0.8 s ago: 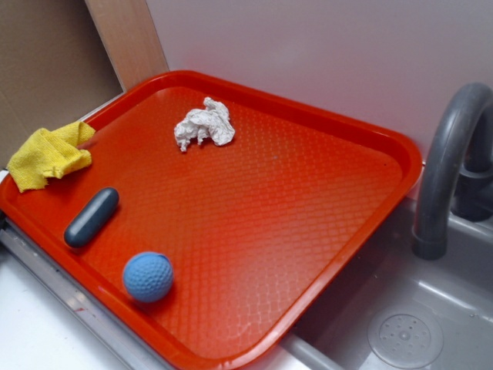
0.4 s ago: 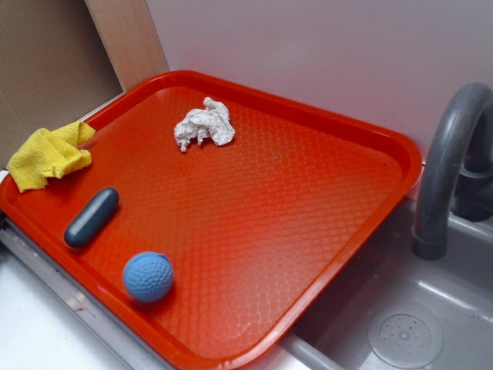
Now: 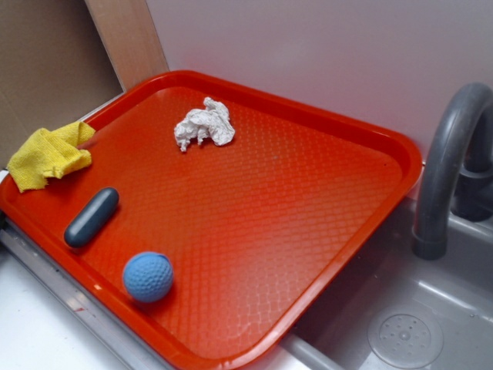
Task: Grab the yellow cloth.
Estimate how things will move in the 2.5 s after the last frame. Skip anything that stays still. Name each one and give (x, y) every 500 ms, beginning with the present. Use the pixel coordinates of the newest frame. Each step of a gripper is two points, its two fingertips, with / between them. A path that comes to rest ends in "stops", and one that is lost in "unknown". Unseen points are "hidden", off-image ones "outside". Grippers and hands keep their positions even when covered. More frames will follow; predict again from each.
yellow cloth: (49, 154) (49, 155) (49, 156) (51, 161) (44, 140) (32, 90)
robot's right gripper: outside (3, 85)/(29, 101) (22, 127)/(54, 151) (36, 144)/(60, 164) (35, 127)/(47, 136) (20, 67)/(28, 68)

